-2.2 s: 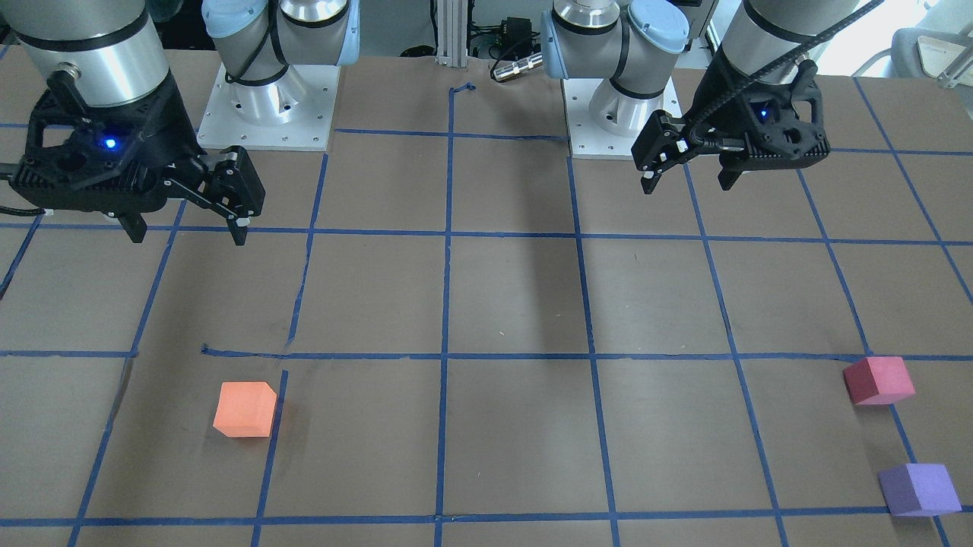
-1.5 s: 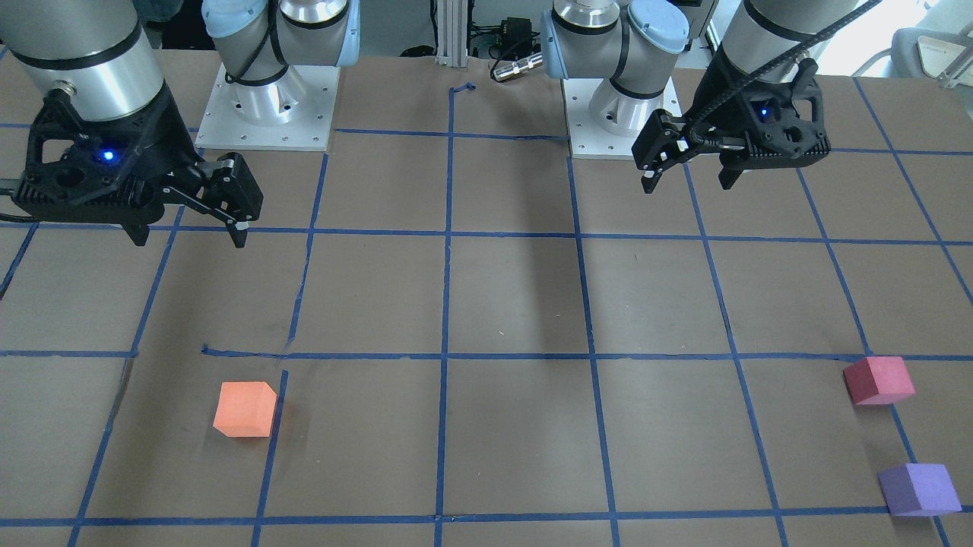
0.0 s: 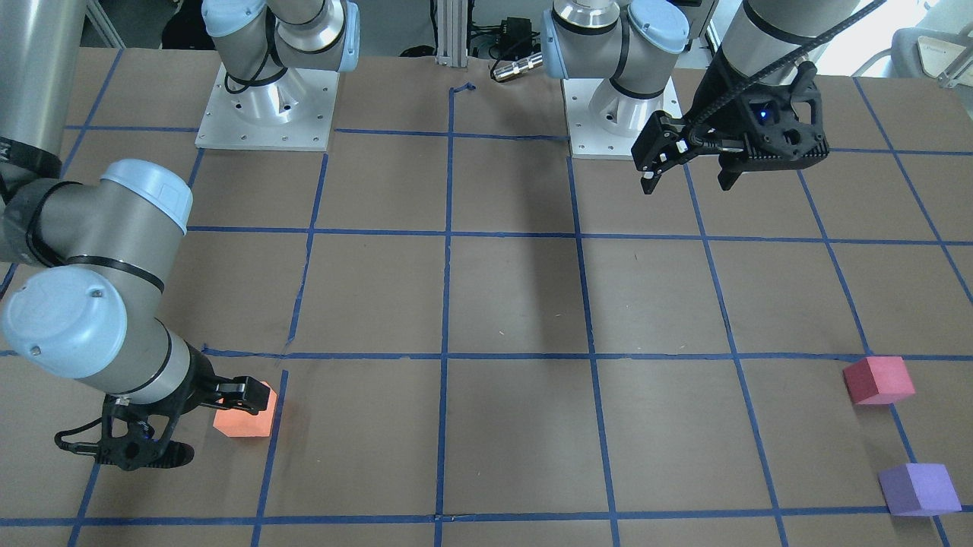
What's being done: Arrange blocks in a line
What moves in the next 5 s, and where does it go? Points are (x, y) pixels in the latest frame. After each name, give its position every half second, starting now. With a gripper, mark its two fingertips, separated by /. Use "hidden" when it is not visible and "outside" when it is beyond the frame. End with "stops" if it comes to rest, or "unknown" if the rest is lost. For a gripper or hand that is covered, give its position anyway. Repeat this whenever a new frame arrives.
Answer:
orange block: (245, 409) (248, 410) (250, 411) (321, 411) (411, 410) (477, 408) (468, 401) (464, 397) stops
robot's left gripper: (717, 186)/(648, 190) (717, 186)/(647, 190) (717, 186)/(648, 190) (718, 186)/(648, 190) (718, 186)/(648, 190) (718, 186)/(648, 190) (718, 186)/(648, 190) (718, 185)/(648, 189) (719, 184)/(649, 188) (715, 224)/(646, 229) (640, 318)/(573, 323)
robot's right gripper: (254, 406)/(187, 402) (281, 396)/(221, 394) (276, 412)/(228, 410) (315, 415)/(277, 412) (452, 392)/(416, 390) (493, 403)/(459, 401) (479, 398)/(445, 396) (480, 395)/(446, 393) (497, 393)/(438, 391) (435, 377)/(367, 379) (288, 335)/(208, 331)

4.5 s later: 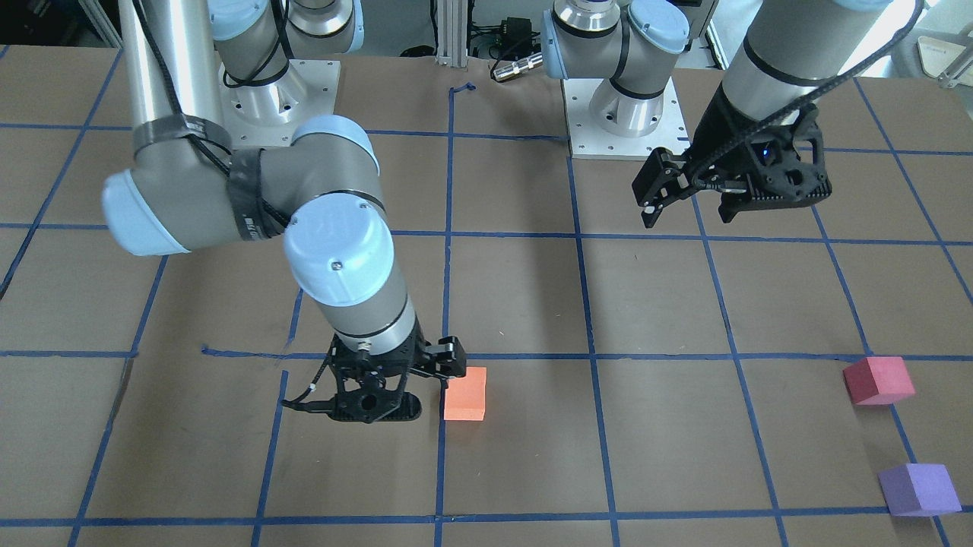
orange block: (465, 394) (465, 394) (465, 394) (465, 394) (467, 396) (523, 413) (591, 433) (663, 453) (808, 450) (939, 446) (934, 443)
robot's left gripper: (717, 216)/(647, 221) (650, 310)/(582, 316) (559, 368)/(496, 372) (505, 380)/(446, 382) (495, 389)/(438, 386) (483, 396)/(446, 394) (512, 412)/(479, 413) (672, 442)/(641, 452) (843, 445)/(810, 455) (950, 439)/(915, 444) (962, 439)/(929, 444)
robot's right gripper: (445, 381)/(379, 382) (295, 340)/(217, 336) (235, 278)/(147, 272) (207, 266)/(114, 260) (209, 261)/(117, 256) (211, 261)/(120, 256) stops

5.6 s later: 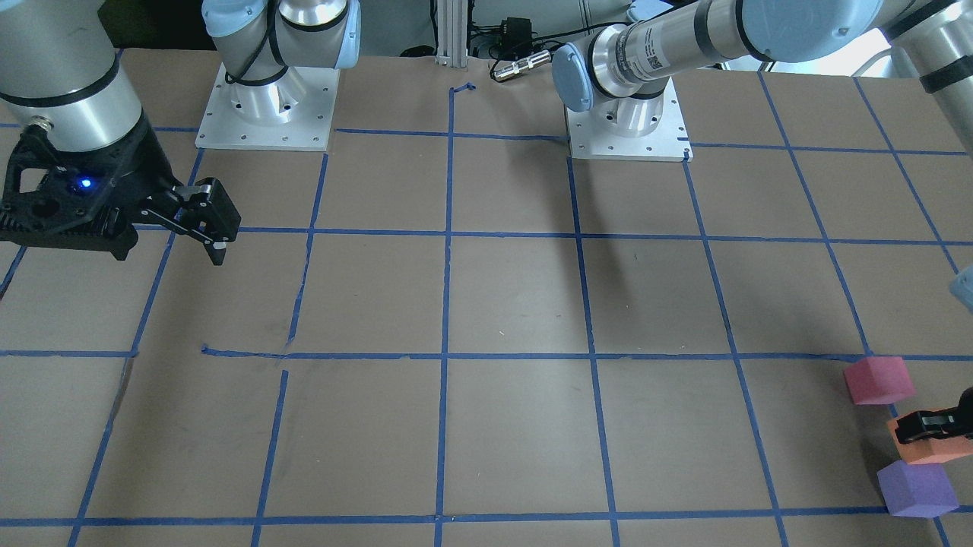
orange block: (929, 439) (923, 438) (918, 436) (912, 436) (905, 436) (899, 436) stops
robot's left gripper: (932, 436)/(900, 437) (933, 438)/(901, 437) (927, 436)/(895, 435) (905, 437)/(874, 436) (898, 438)/(866, 436) (936, 429)/(878, 427) (956, 366)/(894, 363) (885, 279)/(825, 284) (769, 239)/(704, 254) (666, 193)/(596, 202) (655, 184)/(584, 190)
robot's right gripper: (216, 259)/(126, 254) (217, 259)/(127, 254) (218, 259)/(129, 254) (218, 259)/(129, 254) (225, 258)/(137, 255) (230, 250)/(143, 248) (233, 250)/(147, 247) stops

